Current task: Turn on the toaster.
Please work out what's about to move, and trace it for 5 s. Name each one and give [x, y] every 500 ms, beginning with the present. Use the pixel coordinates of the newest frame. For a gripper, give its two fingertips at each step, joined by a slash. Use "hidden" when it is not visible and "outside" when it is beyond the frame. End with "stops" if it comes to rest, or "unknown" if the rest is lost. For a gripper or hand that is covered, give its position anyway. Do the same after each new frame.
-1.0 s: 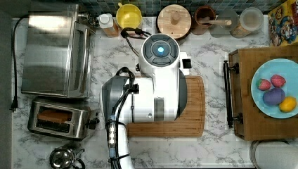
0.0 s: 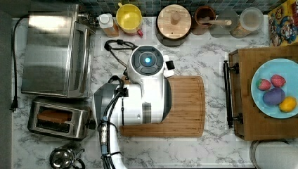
gripper: [143, 84]/[139, 82] [128, 102]/[124, 101] [113, 120]/[109, 119] [101, 124]/[96, 124] [101, 126]/[96, 126] [98, 129]/[94, 129] [94, 130]/[89, 129] [94, 129]/[90, 128] [95, 126]/[91, 126] [96, 126]/[92, 125] [98, 125]/[94, 124]

